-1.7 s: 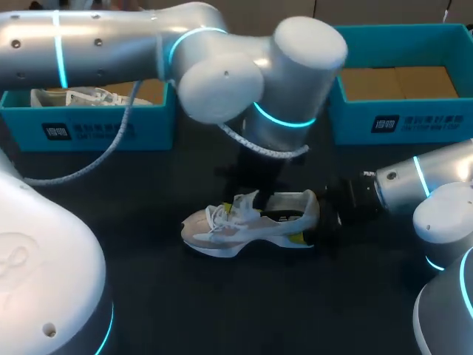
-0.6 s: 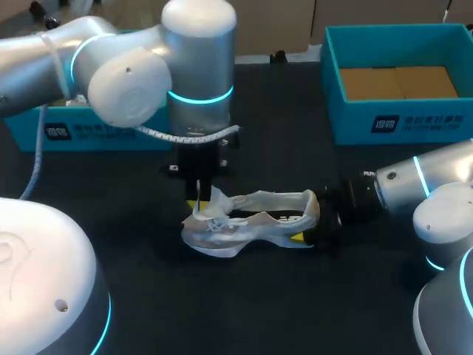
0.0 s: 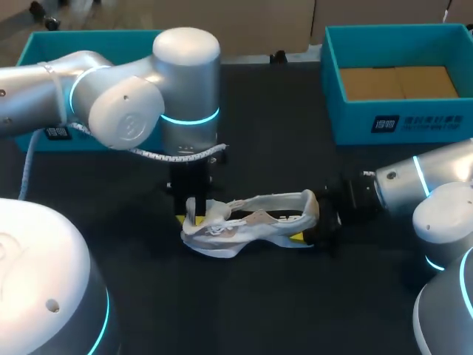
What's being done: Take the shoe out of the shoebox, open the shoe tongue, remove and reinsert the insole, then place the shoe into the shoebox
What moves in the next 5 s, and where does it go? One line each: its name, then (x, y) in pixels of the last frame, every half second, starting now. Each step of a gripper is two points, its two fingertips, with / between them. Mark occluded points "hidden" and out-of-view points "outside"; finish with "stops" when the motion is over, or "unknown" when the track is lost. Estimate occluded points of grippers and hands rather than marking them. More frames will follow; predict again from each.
robot's left gripper: (186, 222)/(195, 222) (168, 220)/(199, 219) (175, 193)/(214, 199) (206, 162)/(237, 182) (242, 158)/(250, 173) (247, 166)/(247, 167) (253, 167)/(253, 168) (258, 191)/(258, 191) (272, 209)/(272, 209) (275, 217)/(275, 218) (274, 218)/(274, 218)

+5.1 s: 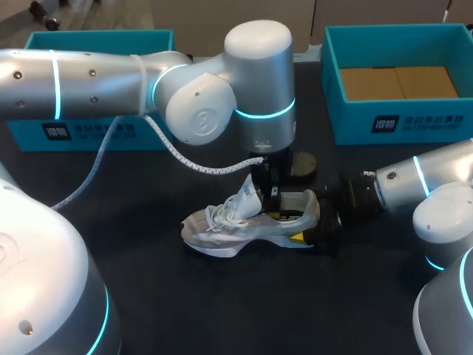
blue and black insole: (253, 224) (253, 224) (253, 224) (253, 224) (253, 224) (253, 223) (254, 220) (256, 214) (259, 211) (266, 207) (266, 207)
robot's left gripper: (274, 216)/(274, 217) (278, 219)/(277, 220) (276, 224)/(275, 225) (275, 222)/(273, 231) (276, 219)/(273, 233) (273, 223)/(273, 225) (271, 214)/(270, 215) (264, 207)/(264, 208) (266, 198)/(266, 199) (285, 193)/(284, 194) (296, 190)/(293, 201)

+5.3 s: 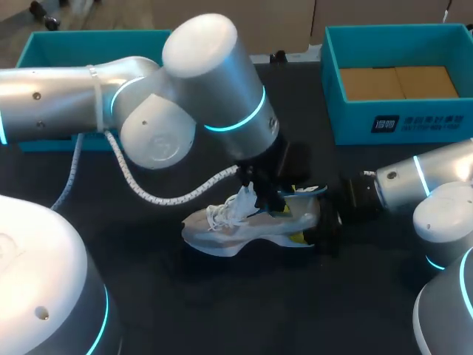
blue and black insole: (266, 206) (266, 206) (266, 206) (266, 206) (266, 206) (267, 206) (279, 192) (298, 170) (321, 146) (332, 134) (335, 129)
robot's left gripper: (290, 193)/(286, 209) (284, 181)/(281, 201) (281, 181)/(280, 200) (287, 177)/(286, 195) (292, 178)/(292, 195) (296, 191)/(296, 194) (307, 177)/(307, 179) (323, 156)/(324, 159) (352, 129)/(352, 132) (362, 108)/(362, 111) (353, 105)/(353, 107)

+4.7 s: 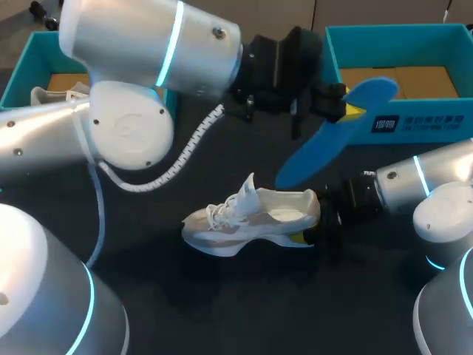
blue and black insole: (334, 133) (335, 126) (336, 119) (338, 109) (330, 116) (320, 128) (314, 147) (311, 154) stops
robot's left gripper: (361, 110)/(361, 112) (351, 106)/(351, 108) (355, 95)/(355, 97) (362, 74)/(363, 75) (350, 62)/(350, 62) (332, 71)/(332, 71) (328, 92)/(328, 92) (323, 102)/(323, 102) stops
robot's right gripper: (290, 238)/(288, 211) (290, 238)/(288, 211) (290, 238)/(288, 211) (290, 238)/(288, 211) (290, 238)/(288, 211) (290, 238)/(288, 211) (290, 238)/(288, 211) (290, 238)/(288, 211) (290, 238)/(288, 211) (290, 240)/(288, 209) (295, 234)/(294, 202)

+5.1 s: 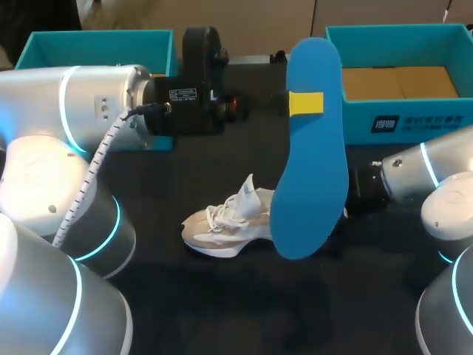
robot's right gripper: (296, 234)/(295, 203) (301, 224)/(303, 192) (302, 220)/(305, 188) (302, 216)/(304, 181) (306, 212)/(306, 177) (301, 215)/(299, 180) (301, 217)/(298, 182) (301, 217)/(298, 182) (301, 217)/(297, 182) (287, 209)/(283, 175) (278, 208)/(276, 176)

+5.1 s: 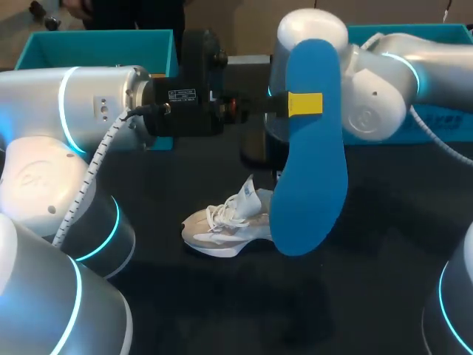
white and beige sneaker: (251, 222) (251, 222) (248, 217) (245, 212) (244, 196) (247, 189) (252, 184) (250, 180) (247, 195) (245, 204) (245, 205)
robot's right gripper: (278, 210)/(276, 178) (275, 215)/(274, 195) (272, 210)/(272, 208) (272, 206)/(273, 206) (271, 198)/(272, 197) (274, 200)/(274, 200) (277, 194)/(278, 194) (270, 201)/(272, 201) (263, 214)/(264, 215) (262, 224)/(263, 224) (248, 214)/(268, 219)

